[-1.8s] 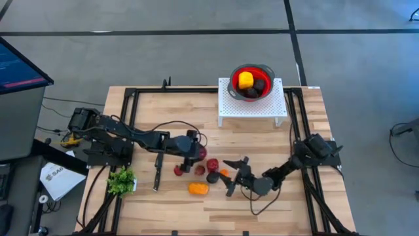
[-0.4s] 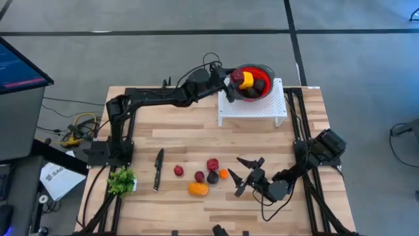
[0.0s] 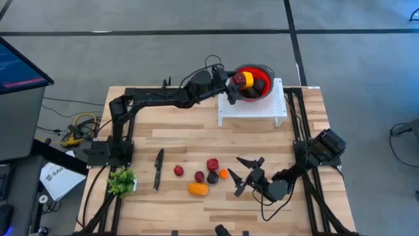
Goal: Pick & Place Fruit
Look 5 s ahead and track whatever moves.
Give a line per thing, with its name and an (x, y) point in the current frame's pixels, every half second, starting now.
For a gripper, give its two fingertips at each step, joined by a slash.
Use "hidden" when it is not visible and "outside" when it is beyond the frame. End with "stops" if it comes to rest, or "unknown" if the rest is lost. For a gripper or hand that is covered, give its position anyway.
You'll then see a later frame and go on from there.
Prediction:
large dark red apple: (239, 80) (239, 83) (242, 83) (243, 85) stops
small orange: (223, 174) (223, 174) (223, 174) (223, 174) (223, 174) (223, 174) (223, 174) (229, 158) (239, 131) (247, 108) (251, 99)
robot's left gripper: (238, 73)/(244, 83) (237, 75)/(244, 84) (236, 75)/(244, 85) (236, 71)/(243, 83) (212, 97)/(214, 113) (183, 136)/(184, 148) (181, 152)/(180, 162) (183, 155)/(181, 165) (183, 154)/(182, 163) stops
robot's right gripper: (228, 169)/(236, 158) (228, 169)/(236, 158) (228, 169)/(236, 158) (228, 169)/(236, 159) (219, 177)/(225, 166) (218, 180)/(222, 168) (219, 177)/(224, 167) (221, 177)/(223, 172) (223, 163)/(226, 158) (249, 102)/(255, 99) (259, 87)/(263, 86)

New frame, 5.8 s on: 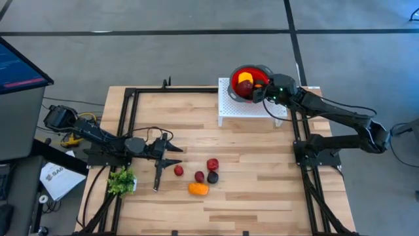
small red fruit: (179, 170) (179, 170) (179, 170) (179, 170) (179, 170) (179, 170) (181, 169) (198, 152) (225, 112) (239, 71) (238, 72)
robot's left gripper: (183, 152)/(182, 161) (183, 152)/(182, 161) (183, 152)/(182, 162) (179, 165)/(177, 175) (174, 165)/(175, 174) (178, 166)/(182, 178) (182, 169)/(183, 175) (202, 148)/(203, 155) (231, 109)/(233, 117) (239, 68)/(244, 74) (240, 72)/(244, 77)
robot's right gripper: (253, 87)/(261, 84) (247, 87)/(254, 83) (228, 149)/(231, 144) (219, 185)/(221, 178) (219, 188)/(225, 176) (219, 185)/(224, 174) (219, 188)/(224, 176) (220, 194)/(221, 191) (218, 190)/(218, 190) stops

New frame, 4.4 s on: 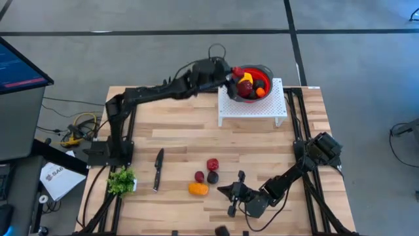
small red fruit: (238, 72) (239, 71) (237, 76) (235, 80) stops
red pomegranate: (212, 165) (212, 165) (212, 165) (212, 165) (212, 165) (212, 165) (212, 165) (212, 165) (215, 165) (218, 165) (221, 165)
robot's left gripper: (239, 69)/(243, 76) (240, 71)/(245, 76) (239, 72)/(245, 78) (234, 70)/(238, 79) (201, 116)/(199, 125) (180, 157)/(180, 157) (182, 167)/(182, 167) (186, 170)/(186, 170) stops
robot's right gripper: (217, 189)/(217, 189) (217, 187)/(217, 187) (217, 188)/(217, 188) (217, 188)/(217, 188) (217, 187)/(217, 187) (216, 189)/(216, 189) (212, 176)/(213, 175) (208, 167)/(215, 156) (207, 168)/(214, 159) (208, 164)/(215, 157) (215, 167)/(221, 159)

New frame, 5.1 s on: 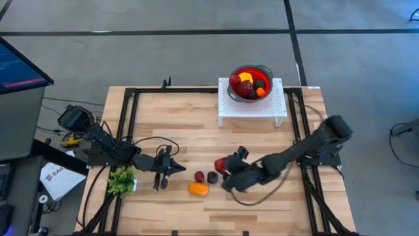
red pomegranate: (221, 165) (242, 107) (257, 75) stops
robot's right gripper: (217, 169)/(222, 159) (234, 114)/(242, 104) (256, 70)/(265, 68) (253, 73)/(262, 71) (250, 73)/(261, 71) (250, 69)/(261, 65) (239, 121)/(248, 110) (221, 186)/(225, 175) (211, 180)/(211, 179) (209, 184)/(210, 173) (211, 186)/(212, 170)

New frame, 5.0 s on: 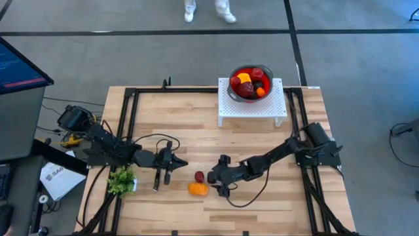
dark purple fruit: (213, 177) (211, 176) (228, 169) (253, 108) (264, 84) (260, 83) (259, 84) stops
robot's right gripper: (211, 186)/(212, 170) (208, 182)/(209, 172) (226, 175)/(224, 163) (257, 95)/(266, 90) (258, 81)/(266, 79) (253, 82)/(261, 79) (251, 84)/(261, 81) (251, 81)/(262, 75) (230, 143)/(236, 130) (202, 175)/(205, 163) (196, 178)/(202, 168)

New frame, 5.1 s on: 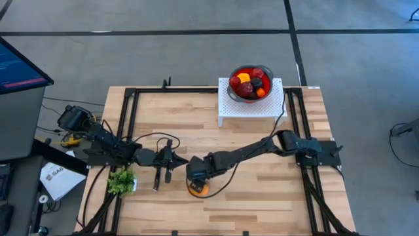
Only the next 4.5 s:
dark red plum: hidden hidden (211, 179) (206, 176) (203, 178) (202, 180) (203, 171) (204, 162) (204, 162) (210, 176)
robot's left gripper: (189, 162)/(189, 162) (189, 162)/(189, 162) (189, 162)/(189, 162) (197, 173)/(194, 181) (209, 173)/(204, 189) (207, 180)/(204, 188) (206, 162)/(206, 170) (209, 161)/(207, 167) (209, 161)/(207, 167) (210, 157)/(208, 166)
robot's right gripper: (196, 179)/(202, 169) (203, 177)/(206, 171) (216, 176)/(219, 170) (204, 179)/(202, 173) (202, 182)/(199, 176) (202, 184)/(200, 176) (210, 187)/(210, 176) (206, 174)/(211, 162) (202, 167)/(204, 156) (203, 177)/(204, 169)

